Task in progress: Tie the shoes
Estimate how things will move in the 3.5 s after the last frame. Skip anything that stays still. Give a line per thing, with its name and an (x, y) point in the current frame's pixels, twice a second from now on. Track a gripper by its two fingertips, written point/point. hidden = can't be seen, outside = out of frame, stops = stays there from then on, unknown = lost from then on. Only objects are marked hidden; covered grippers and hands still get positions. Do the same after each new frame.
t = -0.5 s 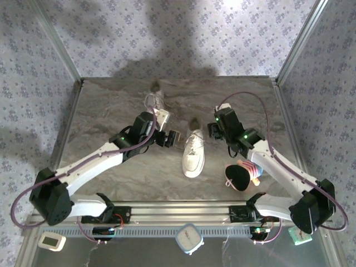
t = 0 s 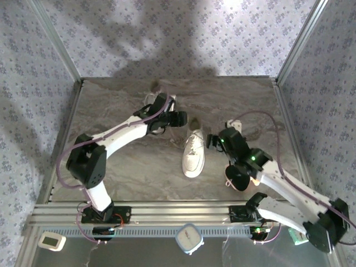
white lace-up sneaker: (194, 149) (193, 146) (192, 143) (189, 125) (187, 115) stops
robot's left gripper: (171, 119)/(184, 118) (184, 124)/(195, 125) (188, 125)/(188, 125) (183, 101)/(183, 101) (183, 95)/(183, 95) (179, 89)/(196, 87) (149, 98)/(168, 99) (105, 135)/(126, 134)
robot's right gripper: (212, 136)/(233, 139) (225, 142)/(246, 146) (228, 143)/(249, 148) (229, 144)/(250, 149) (230, 146)/(250, 151) (230, 146)/(251, 151) (253, 131)/(273, 142) (251, 128)/(270, 134)

